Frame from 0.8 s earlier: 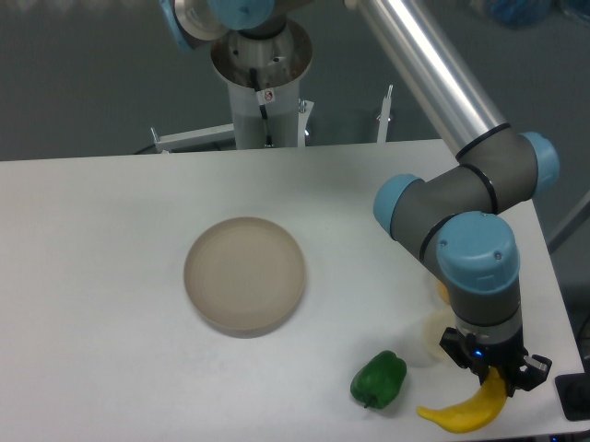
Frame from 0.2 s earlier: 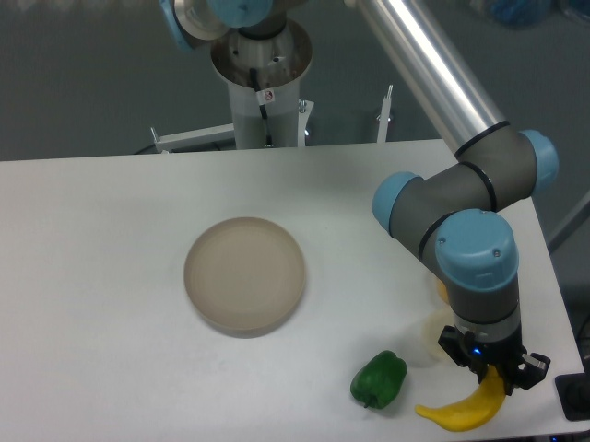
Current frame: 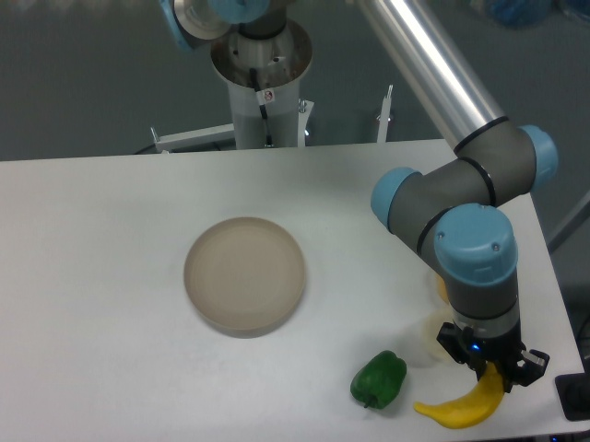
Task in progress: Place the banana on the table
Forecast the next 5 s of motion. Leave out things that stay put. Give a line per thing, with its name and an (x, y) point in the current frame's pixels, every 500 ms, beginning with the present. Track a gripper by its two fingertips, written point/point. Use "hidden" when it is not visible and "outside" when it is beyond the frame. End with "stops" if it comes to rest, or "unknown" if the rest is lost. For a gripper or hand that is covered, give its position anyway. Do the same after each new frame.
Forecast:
yellow banana: (466, 405) (446, 364) (407, 291) (387, 249) (366, 228) (349, 232) (351, 243) stops
gripper: (510, 387)/(484, 377) (491, 350)/(465, 340) (443, 282)/(422, 273) (425, 229)/(409, 218) (395, 222)/(378, 213) (379, 221)/(363, 212) (384, 236)/(368, 226) (382, 236)/(367, 226) (382, 237)/(366, 225) (394, 241)/(363, 220) (420, 253)/(379, 228)

